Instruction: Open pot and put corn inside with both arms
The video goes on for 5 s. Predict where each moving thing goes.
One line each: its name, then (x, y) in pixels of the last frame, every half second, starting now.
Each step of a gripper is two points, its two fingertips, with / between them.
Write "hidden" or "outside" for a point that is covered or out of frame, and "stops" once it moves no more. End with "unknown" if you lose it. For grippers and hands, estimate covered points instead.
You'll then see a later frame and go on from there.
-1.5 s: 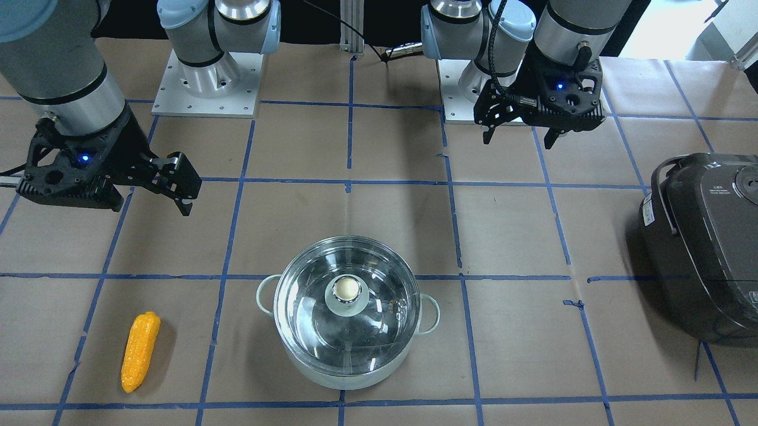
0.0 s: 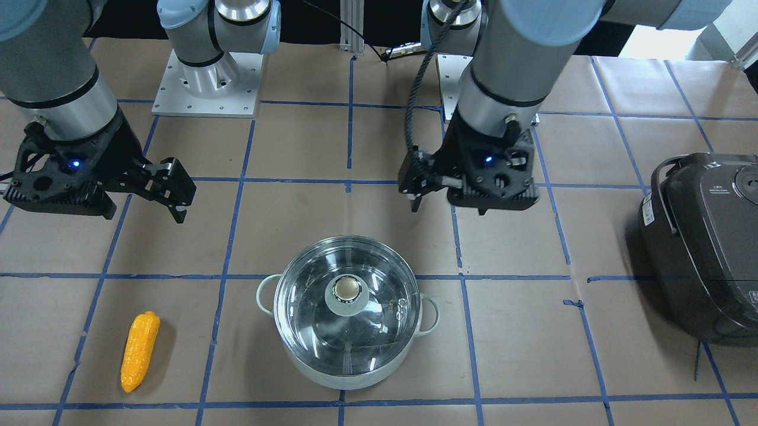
yellow corn cob: (140, 350) (140, 350) (140, 350) (141, 350) (143, 349) (124, 330) (154, 315) (245, 305) (301, 309) (343, 319) (343, 320)
glass pot lid: (347, 303) (347, 303) (347, 303) (347, 303) (347, 303) (345, 303) (379, 295) (458, 277) (510, 287) (550, 309) (541, 313)
robot's left gripper: (484, 205)/(424, 202) (393, 266)/(333, 265) (377, 289)/(321, 289) (376, 294)/(322, 296) (373, 293)/(323, 294) (362, 293)/(328, 293) (364, 282)/(333, 281) (488, 258)/(456, 254) (583, 270)/(554, 266) (570, 299)/(544, 296) (550, 308)/(526, 306)
robot's right gripper: (182, 219)/(118, 215) (138, 275)/(74, 272) (141, 353)/(83, 352) (165, 371)/(117, 370) (154, 363)/(131, 362) (132, 349)/(108, 349) (164, 316)/(138, 316) (280, 306)/(256, 308) (345, 316)/(324, 318) (357, 323)/(334, 326) (354, 296)/(301, 304)

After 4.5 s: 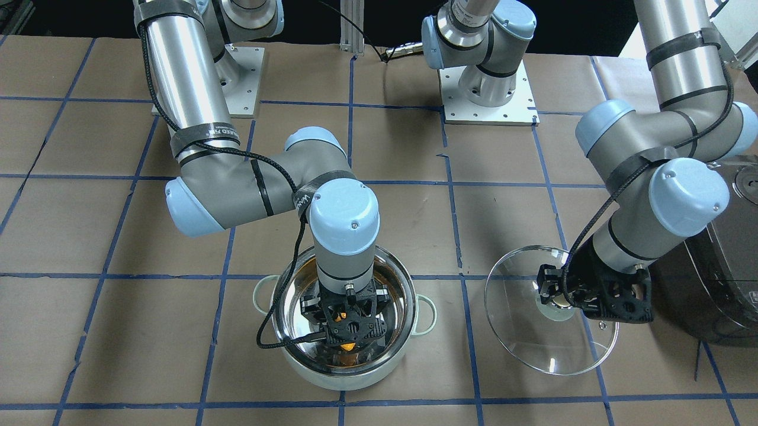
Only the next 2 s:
glass pot lid: (552, 310) (540, 314) (529, 317) stops
robot's left gripper: (569, 300)/(543, 297) (549, 308)/(526, 306) (558, 305)/(515, 303) (550, 253)/(498, 248) (547, 154)/(490, 147)
robot's right gripper: (357, 323)/(333, 326) (352, 294)/(298, 302) (268, 207)/(208, 208) (251, 173)/(191, 172) (247, 173)/(187, 167)

